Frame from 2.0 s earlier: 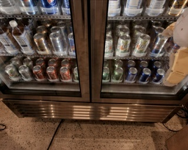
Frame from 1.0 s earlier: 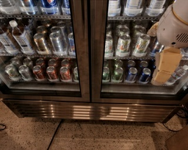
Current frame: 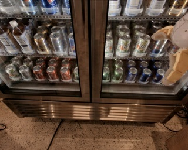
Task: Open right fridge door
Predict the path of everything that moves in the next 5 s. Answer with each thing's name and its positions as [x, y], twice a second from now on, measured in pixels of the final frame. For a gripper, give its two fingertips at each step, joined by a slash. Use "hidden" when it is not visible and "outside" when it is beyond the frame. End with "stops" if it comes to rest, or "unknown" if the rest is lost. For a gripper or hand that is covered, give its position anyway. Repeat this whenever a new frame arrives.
robot gripper: [152, 37]/[163, 83] [149, 38]/[163, 82] [146, 37]/[160, 80] [139, 37]/[154, 81] [131, 36]/[148, 81] [121, 37]/[140, 82] [108, 39]/[129, 85] [108, 39]/[131, 84] [109, 38]/[133, 85] [112, 37]/[137, 85] [114, 36]/[136, 85]

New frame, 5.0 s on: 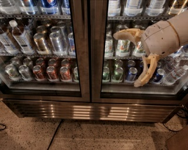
robot gripper: [114, 36]/[136, 85] [119, 34]/[131, 88] [121, 32]/[128, 85] [120, 28]/[127, 79] [119, 21]/[127, 71] [117, 17]/[126, 66] [115, 19]/[126, 66] [117, 18]/[125, 66] [114, 17]/[121, 66] [110, 17]/[116, 67] [105, 16]/[110, 67]

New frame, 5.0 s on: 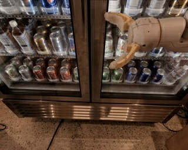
robot gripper: [105, 16]/[110, 67] [105, 15]/[109, 66] [107, 13]/[106, 63] [104, 4]/[102, 52] [102, 2]/[99, 49] [99, 5]/[98, 51] [97, 10]/[98, 54] [94, 15]/[98, 56] [93, 18]/[95, 53] [93, 19]/[90, 47] [92, 20]/[89, 37]

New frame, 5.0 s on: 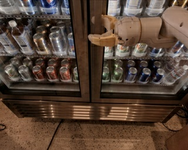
robot gripper: [92, 20]/[89, 37] [92, 20]/[92, 31] [92, 20]/[93, 29] [92, 20]/[93, 29] [92, 20]/[93, 28] [92, 20]/[93, 28] [92, 20]/[93, 28] stops

